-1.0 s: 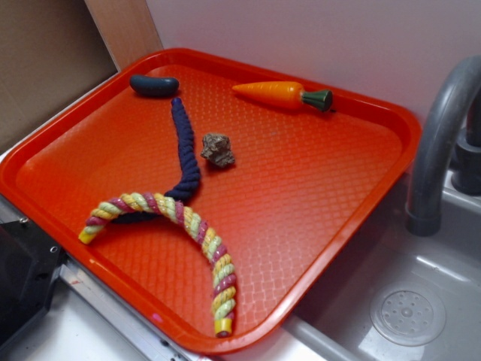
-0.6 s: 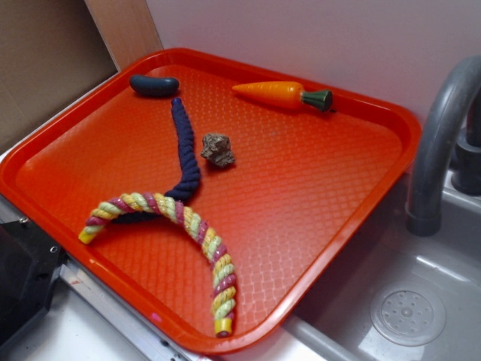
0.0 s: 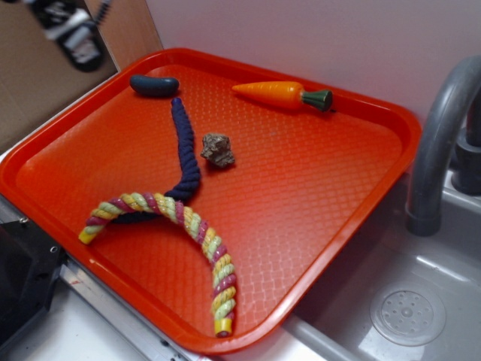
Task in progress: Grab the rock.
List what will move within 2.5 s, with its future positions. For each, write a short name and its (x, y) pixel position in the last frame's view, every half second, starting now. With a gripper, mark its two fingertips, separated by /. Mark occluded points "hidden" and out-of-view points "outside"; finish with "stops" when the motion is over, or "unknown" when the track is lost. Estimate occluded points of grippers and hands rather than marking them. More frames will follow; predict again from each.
robot's right gripper: (79, 28)/(99, 50) (173, 60)/(187, 91) (208, 107)/(218, 144) (212, 130)/(223, 170) (219, 138)/(231, 174) (217, 137)/(230, 172)

